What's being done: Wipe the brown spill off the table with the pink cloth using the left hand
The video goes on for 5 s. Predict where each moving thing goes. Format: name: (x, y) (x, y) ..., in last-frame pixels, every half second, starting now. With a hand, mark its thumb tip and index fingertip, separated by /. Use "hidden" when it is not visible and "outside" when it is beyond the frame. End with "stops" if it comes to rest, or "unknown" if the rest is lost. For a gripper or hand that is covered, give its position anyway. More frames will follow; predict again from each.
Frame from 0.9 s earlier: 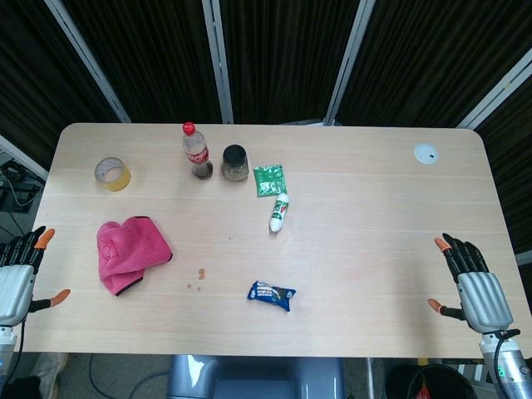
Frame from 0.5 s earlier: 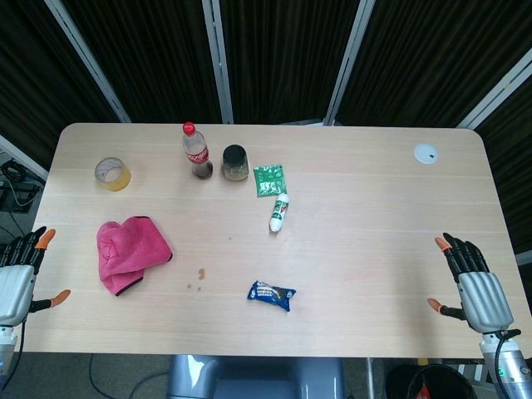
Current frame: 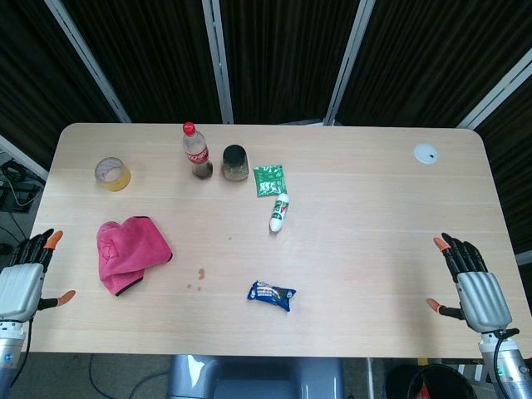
pink cloth: (130, 250) (130, 250) (130, 250) (132, 250) (132, 250) (132, 250) (132, 250) (131, 254) (144, 255) (177, 259) (211, 273)
left robot hand: (74, 292)/(61, 232) (98, 283)/(93, 226) (115, 277)/(112, 222) (118, 274)/(115, 223) (120, 277)/(116, 225) (122, 280)/(119, 229) (123, 273)/(118, 222) (119, 268)/(116, 243) (132, 264)/(129, 244) (174, 266)/(171, 246) (206, 283)/(207, 263)

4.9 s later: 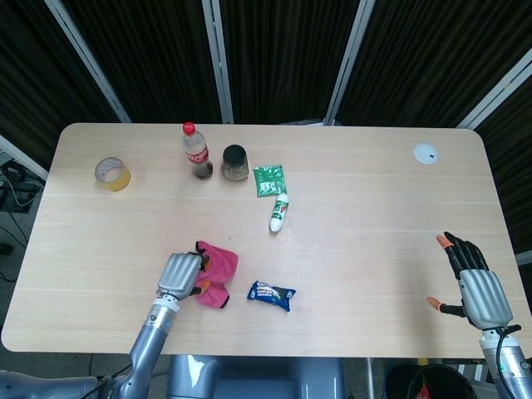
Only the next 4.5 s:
pink cloth: (211, 273) (210, 276) (174, 260) (173, 242) (215, 257) (205, 259) (172, 245) (150, 238) stops
left robot hand: (208, 283)/(209, 262) (199, 287)/(200, 267) (157, 268)/(157, 249) (164, 245)/(160, 226) (208, 259)/(205, 239) (190, 260)/(188, 243) (156, 248)/(152, 228) (130, 244)/(124, 209) (106, 254)/(93, 198) (81, 261)/(63, 202)

